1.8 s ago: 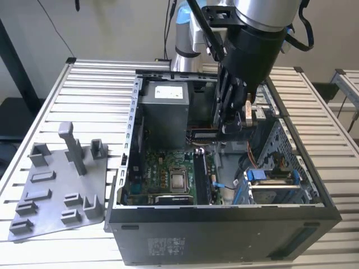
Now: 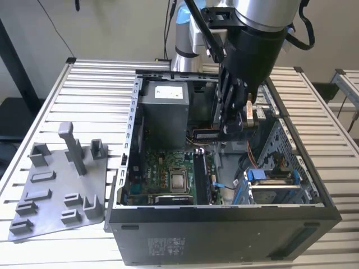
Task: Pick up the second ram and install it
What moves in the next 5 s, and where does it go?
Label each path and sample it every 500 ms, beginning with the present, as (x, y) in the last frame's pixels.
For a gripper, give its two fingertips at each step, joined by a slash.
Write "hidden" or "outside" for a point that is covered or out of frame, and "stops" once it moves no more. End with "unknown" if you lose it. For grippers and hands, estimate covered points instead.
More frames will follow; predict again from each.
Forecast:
black RAM stick: (223, 135) (223, 132) (222, 128) (221, 125) (221, 122) (220, 118) (219, 114) (218, 110) (217, 107) (216, 103) (216, 100)
black robot gripper: (225, 137)/(225, 134) (224, 133)/(224, 130) (223, 130)/(223, 127) (222, 126)/(222, 123) (222, 123)/(222, 120) (221, 119)/(221, 116) (219, 115)/(219, 113) (218, 112)/(218, 109) (217, 108)/(217, 105) (216, 104)/(216, 101) (216, 102)/(216, 99)

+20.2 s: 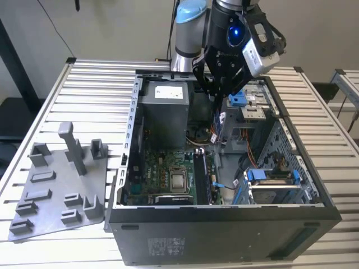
black RAM stick: (217, 112) (216, 114) (216, 115) (215, 117) (214, 119) (214, 121) (213, 125) (212, 129) (211, 133) (209, 137) (208, 141)
black robot gripper: (215, 112)/(218, 111) (214, 113)/(218, 113) (214, 115)/(217, 114) (213, 116)/(217, 116) (213, 118)/(216, 118) (212, 121)/(215, 120) (211, 124)/(214, 124) (210, 128)/(213, 127) (209, 132)/(212, 131) (208, 136)/(211, 135) (206, 140)/(210, 139)

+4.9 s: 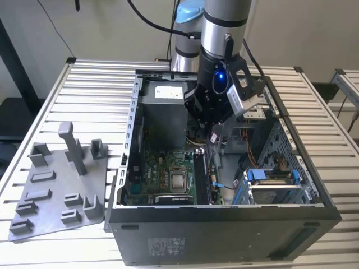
black RAM stick: (208, 141) (207, 145) (206, 149) (205, 153) (204, 157) (203, 160) (203, 163) (202, 166) (202, 167) (202, 168) (201, 171)
black robot gripper: (206, 139)/(210, 138) (205, 143)/(209, 143) (204, 147)/(208, 147) (203, 151)/(207, 151) (202, 155)/(206, 155) (202, 158)/(205, 157) (201, 161)/(205, 160) (200, 163)/(204, 163) (200, 164)/(204, 163) (200, 165)/(203, 165) (199, 168)/(203, 168)

